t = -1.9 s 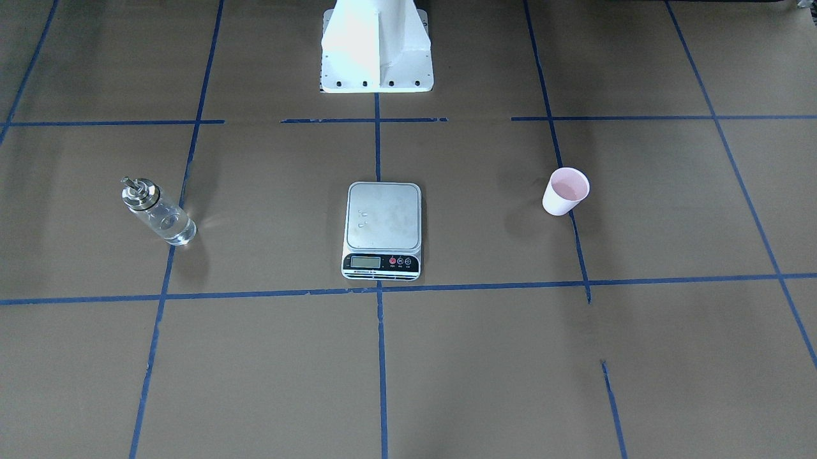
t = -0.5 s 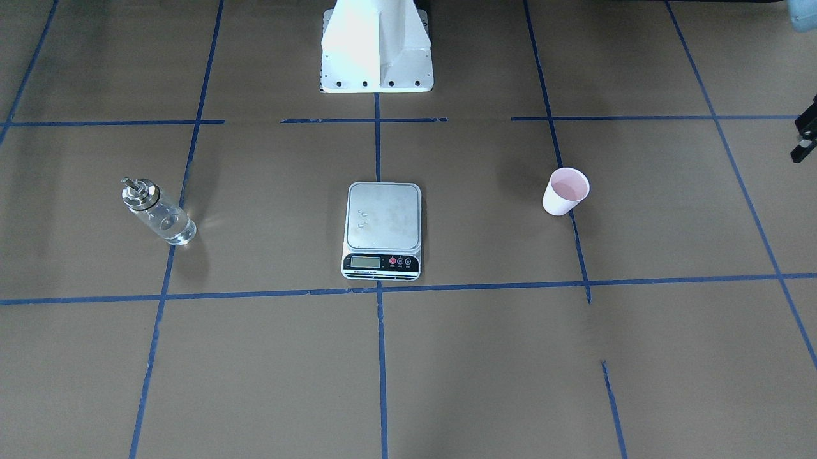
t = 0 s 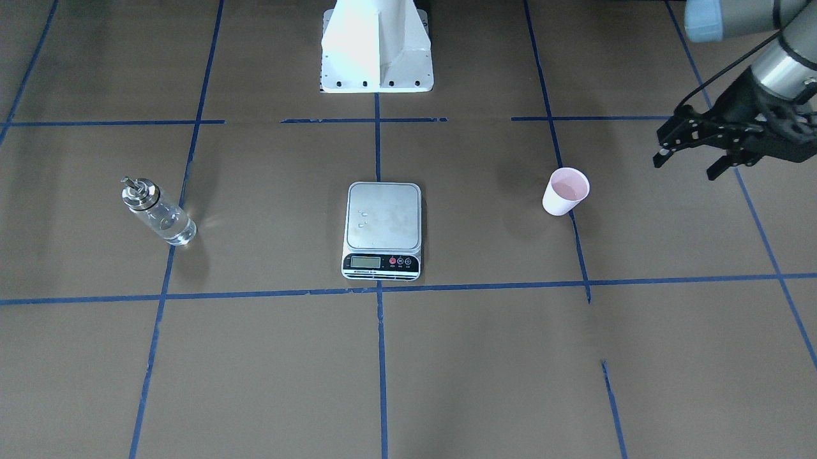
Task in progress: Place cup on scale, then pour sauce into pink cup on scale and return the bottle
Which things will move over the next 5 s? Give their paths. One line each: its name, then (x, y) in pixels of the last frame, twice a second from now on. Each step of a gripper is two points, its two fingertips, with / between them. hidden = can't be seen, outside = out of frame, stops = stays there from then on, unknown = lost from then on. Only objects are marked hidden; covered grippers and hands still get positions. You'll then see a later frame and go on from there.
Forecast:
pink cup: (564, 191) (564, 191) (564, 191) (564, 191) (564, 191) (564, 191) (564, 191) (558, 189) (520, 178) (483, 167) (449, 166)
robot's left gripper: (710, 181)/(660, 169) (628, 182)/(586, 183) (622, 188)/(581, 194) (619, 189)/(578, 195) (611, 189)/(571, 193) (602, 189)/(566, 193) (589, 194)/(573, 195) (584, 194)/(572, 195) (574, 171)/(572, 171) (525, 152)/(524, 152) (440, 167)/(438, 168)

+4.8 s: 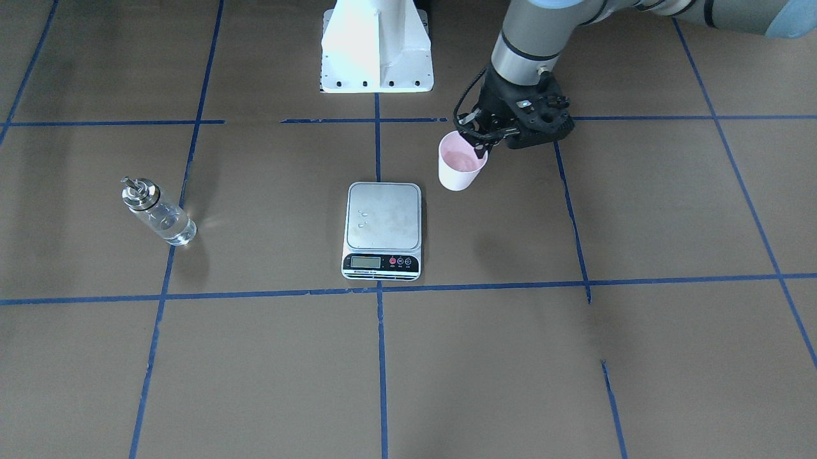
pink cup: (461, 161) (433, 173) (405, 186) (377, 199) stops
robot's left gripper: (480, 158)/(478, 158) (405, 183)/(403, 183) (392, 186)/(390, 186) (390, 196)/(389, 197) (397, 200)/(391, 202) (417, 186)/(373, 194) (440, 169)/(392, 174) (488, 162)/(438, 163) (584, 166)/(531, 160) (730, 185)/(669, 169) outside/(759, 190)
robot's right gripper: outside outside outside outside outside outside (13, 88)/outside (120, 83)/(66, 82) (170, 100)/(119, 101) (182, 127)/(131, 131) (188, 153)/(138, 157)

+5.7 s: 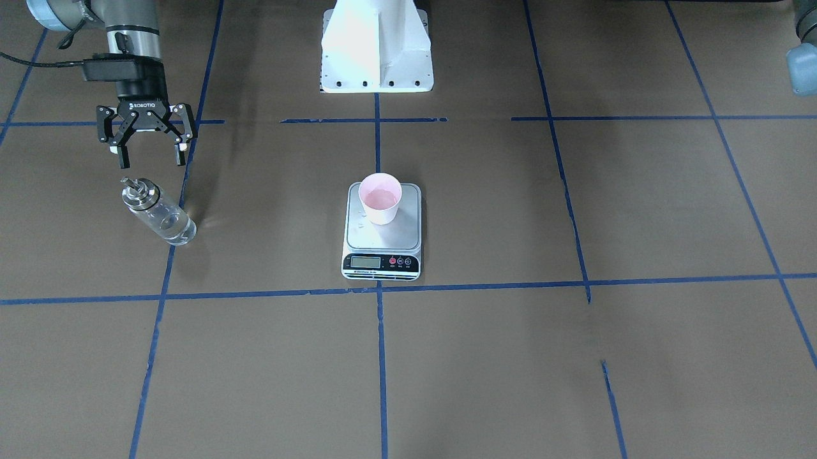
robot's right gripper: (180, 167)/(129, 169) (174, 175)/(122, 175) (179, 183)/(128, 182) (178, 188)/(127, 187) (193, 196)/(143, 195) (193, 204)/(143, 202) (183, 211)/(132, 208) (179, 215)/(128, 212) (188, 222)/(138, 218) (185, 227)/(135, 224) (183, 231)/(142, 230)

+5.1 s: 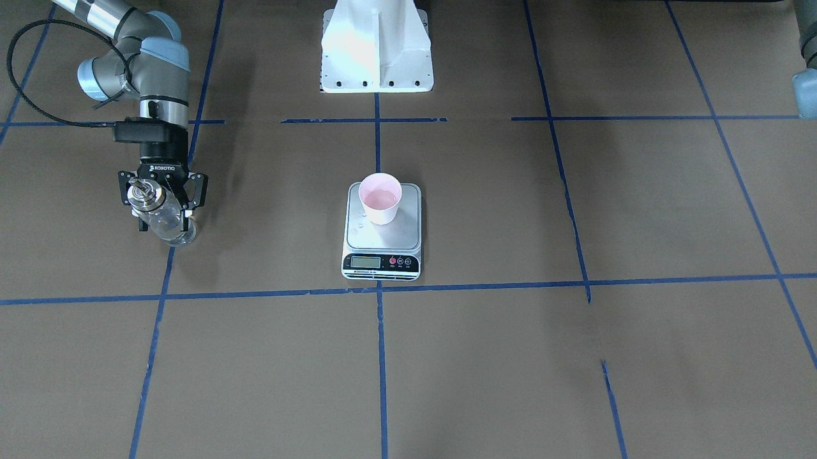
clear glass bottle with metal spout: (162, 213) (160, 199) (160, 187) (173, 191) (191, 190) (216, 198) (242, 206) (265, 212) (271, 207) (277, 202) (283, 197)
robot's right gripper: (183, 231)/(145, 231) (187, 222)/(149, 225) (184, 208)/(142, 209) (197, 215)/(153, 214) (211, 217)/(168, 213) (232, 221)/(194, 214) (260, 233)/(228, 225) (273, 235)/(248, 224) (274, 232)/(256, 218) (275, 227)/(263, 210) (282, 220)/(274, 202)

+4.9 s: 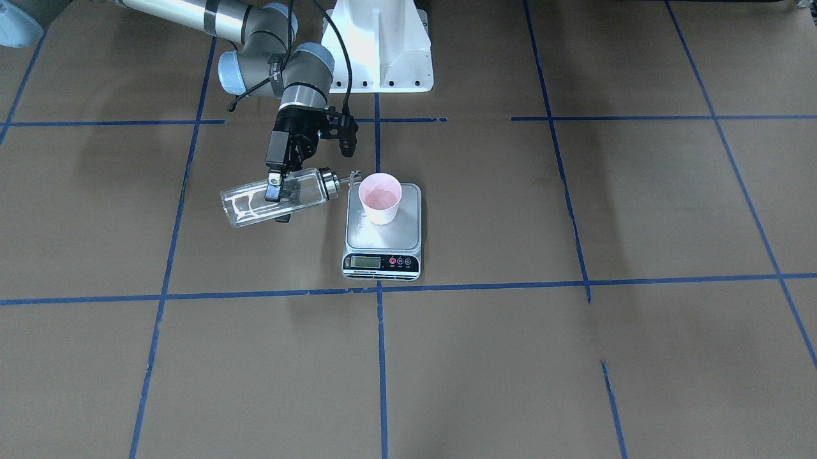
clear glass bottle with metal spout: (282, 198) (285, 196) (289, 194) (291, 192) (289, 191) (288, 190) (288, 189) (290, 188) (291, 187) (292, 184) (273, 186)
robot's right gripper: (280, 221)/(272, 203) (286, 219)/(282, 200) (286, 218)/(283, 199) (285, 218)/(283, 198) (282, 218)/(280, 198) (283, 216)/(280, 196) (284, 215)/(280, 195) (286, 215)/(279, 194) (292, 212)/(282, 192) (302, 210)/(282, 192) (287, 205)/(255, 194)

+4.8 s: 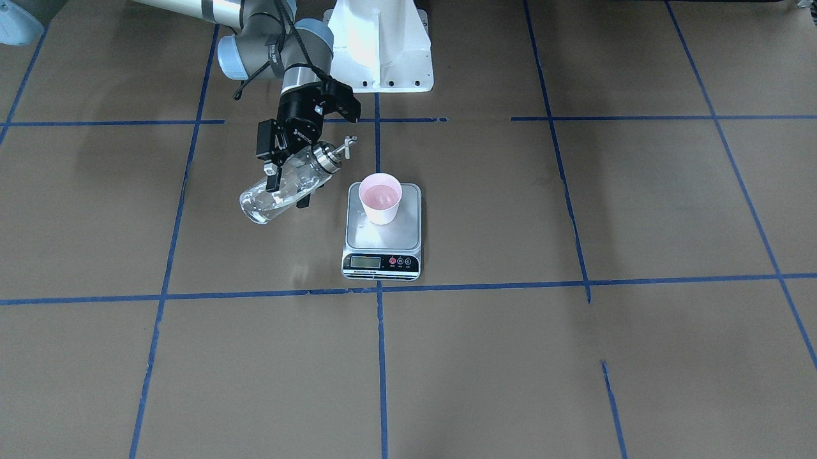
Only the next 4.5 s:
clear glass bottle with metal spout: (292, 182) (247, 191) (201, 199) (171, 205) (155, 209) stops
robot's right gripper: (300, 207)/(273, 193) (267, 206)/(228, 200) (222, 221)/(183, 217) (189, 230)/(154, 224) (165, 233)/(131, 225) (170, 235)/(137, 227) stops

